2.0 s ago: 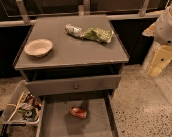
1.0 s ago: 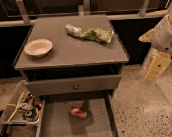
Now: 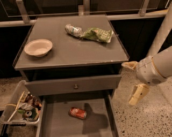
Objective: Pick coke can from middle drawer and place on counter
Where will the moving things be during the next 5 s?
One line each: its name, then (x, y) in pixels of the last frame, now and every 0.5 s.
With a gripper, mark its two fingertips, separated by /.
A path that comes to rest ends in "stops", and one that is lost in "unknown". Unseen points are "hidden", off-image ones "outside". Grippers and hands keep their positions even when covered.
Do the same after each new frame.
robot gripper with yellow fingers: (122, 64)/(130, 106) (118, 72)/(124, 112) (113, 80)/(118, 117) (110, 87)/(112, 122) (108, 88)/(108, 121) (105, 89)/(103, 120) (100, 91)/(97, 119) (97, 93)/(95, 121) (91, 101)/(88, 128) (87, 102)/(83, 128) (85, 101)/(79, 127)

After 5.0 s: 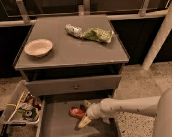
red coke can: (78, 113) (78, 113) (78, 113) (78, 113) (78, 113) (78, 113) (79, 112) (83, 109) (88, 104) (93, 97) (96, 90)
robot gripper with yellow fingers: (85, 101)/(79, 127) (85, 101)/(78, 127) (85, 102)/(77, 128) (84, 104)/(77, 126) (83, 107)/(77, 122) (83, 108)/(78, 119) (84, 108)/(80, 119) (88, 104)/(85, 116) (92, 99)/(91, 111) (96, 91)/(96, 103) (99, 84)/(99, 97)

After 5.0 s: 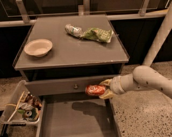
red coke can: (96, 90) (96, 90) (96, 85) (98, 76) (103, 60) (103, 59) (99, 53) (90, 46) (84, 44) stops
robot gripper with yellow fingers: (99, 84)/(99, 97) (99, 83)/(99, 96) (99, 78)/(100, 93) (101, 68)/(102, 84) (107, 51)/(108, 68) (106, 50)/(107, 68) (103, 44)/(104, 62) (94, 38)/(94, 54) (88, 37)/(87, 51) (89, 38)/(86, 51) (90, 39)/(86, 51)

